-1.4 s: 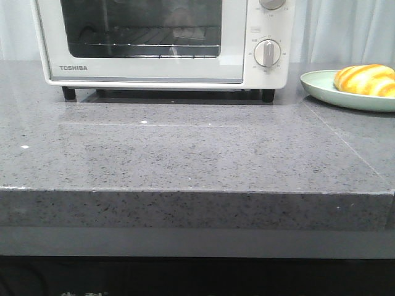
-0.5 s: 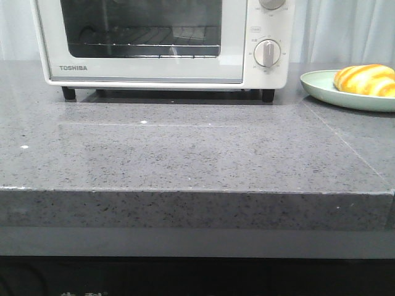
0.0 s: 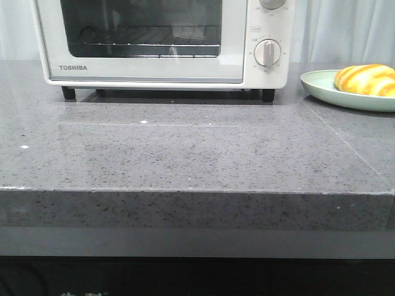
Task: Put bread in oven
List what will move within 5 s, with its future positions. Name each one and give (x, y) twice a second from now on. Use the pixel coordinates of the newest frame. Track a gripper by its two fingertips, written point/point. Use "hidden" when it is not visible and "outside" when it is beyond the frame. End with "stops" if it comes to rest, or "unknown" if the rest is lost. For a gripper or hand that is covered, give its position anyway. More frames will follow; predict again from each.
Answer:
white oven door with glass window: (144, 38) (144, 38) (144, 38) (144, 38) (144, 38) (144, 38) (144, 38) (144, 38) (139, 38) (133, 66) (131, 106)

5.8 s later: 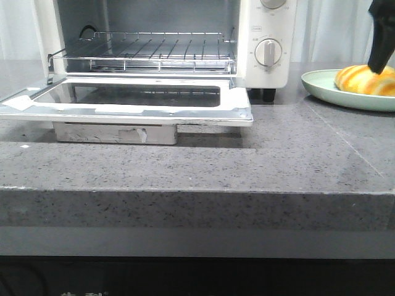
yellow croissant bread: (368, 81) (365, 76) (366, 36) (380, 8) (314, 5) (234, 12) (157, 19) (176, 21) (180, 27) (180, 31) (181, 33)
robot's right gripper: (377, 66)/outside (365, 91)/(392, 94) (372, 53)/outside (393, 1)/outside outside/(337, 6) (158, 18)/(196, 32) (150, 28)/(180, 29) (173, 32)/(199, 33) (169, 31)/(194, 32) (153, 36)/(196, 37) (125, 2)/outside

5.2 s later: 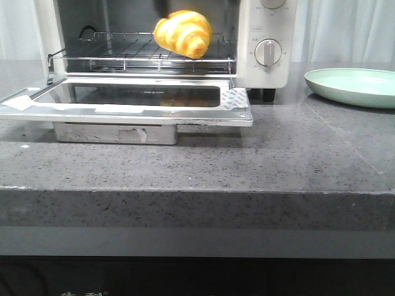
robot's right gripper: (170, 3)/outside outside outside outside outside stops

